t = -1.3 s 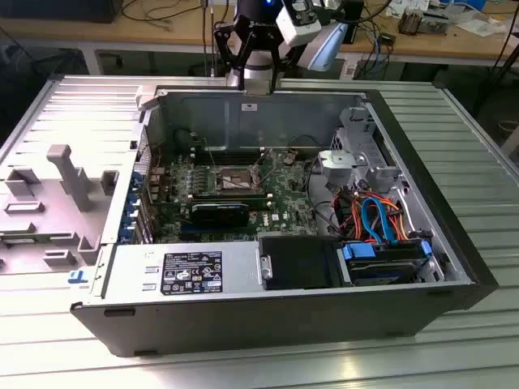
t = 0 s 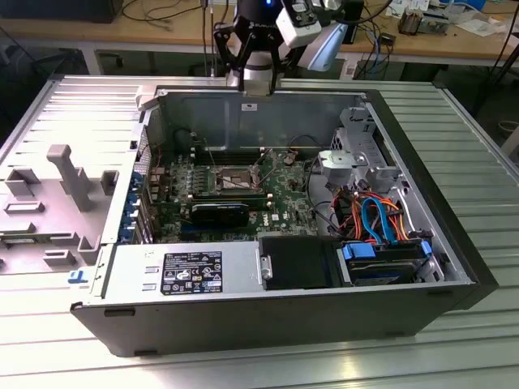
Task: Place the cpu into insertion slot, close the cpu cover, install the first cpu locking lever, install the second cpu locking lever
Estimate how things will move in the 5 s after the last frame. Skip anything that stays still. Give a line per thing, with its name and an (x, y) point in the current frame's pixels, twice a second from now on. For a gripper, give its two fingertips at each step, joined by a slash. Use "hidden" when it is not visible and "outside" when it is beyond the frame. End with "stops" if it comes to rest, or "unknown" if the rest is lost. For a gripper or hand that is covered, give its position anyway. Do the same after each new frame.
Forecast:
silver CPU chip: (257, 88) (257, 90) (256, 92) (256, 94) (256, 96) (255, 98) (255, 99) (255, 101) stops
gripper: (269, 90)/(243, 89) (269, 92)/(243, 91) (269, 94)/(242, 93) (268, 96)/(242, 95) (268, 99)/(242, 98) (268, 100)/(242, 99) (268, 102)/(241, 101) (268, 103)/(241, 102) stops

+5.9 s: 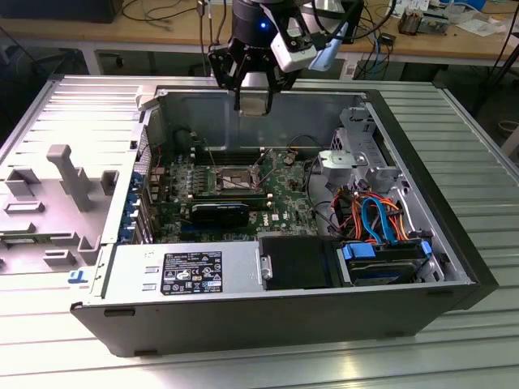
silver CPU chip: (253, 106) (252, 109) (251, 111) (251, 114) (250, 116) (250, 118) (249, 119) (249, 120) (249, 122) stops
gripper: (266, 108)/(239, 107) (264, 111)/(238, 110) (263, 114)/(237, 113) (263, 116)/(236, 115) (262, 118)/(236, 117) (262, 120)/(236, 119) (262, 121)/(236, 120) (262, 123)/(235, 122) (262, 124)/(235, 123) stops

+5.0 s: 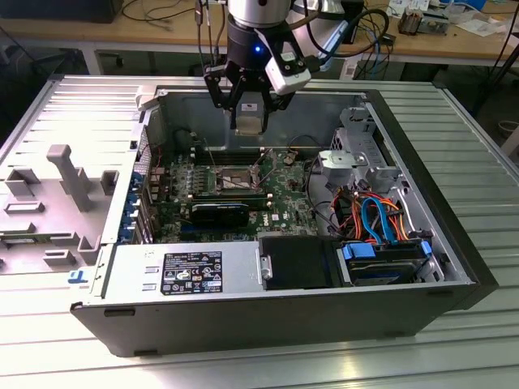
silver CPU chip: (249, 126) (248, 127) (248, 129) (248, 130) (248, 132) (247, 133) (247, 134) (247, 135) (246, 137) stops
gripper: (262, 127)/(235, 126) (261, 129)/(235, 128) (261, 130)/(235, 129) (261, 131)/(235, 130) (261, 133)/(235, 132) (261, 134)/(234, 133) (260, 135)/(234, 134) (260, 137)/(234, 136) (259, 138)/(233, 137) stops

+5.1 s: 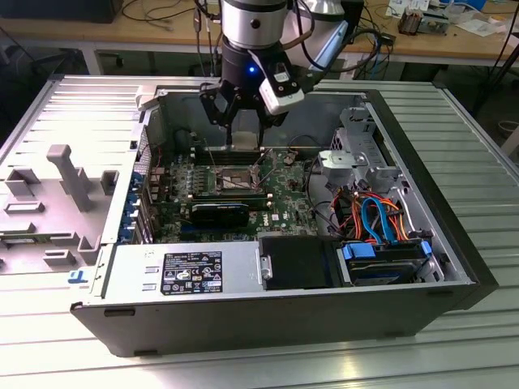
silver CPU chip: (245, 141) (244, 144) (243, 146) (243, 148) (243, 150) (243, 153) stops
gripper: (258, 141)/(232, 141) (257, 144)/(231, 144) (256, 147)/(230, 146) (256, 149)/(230, 148) (255, 151)/(230, 151) (255, 154)/(229, 153) stops

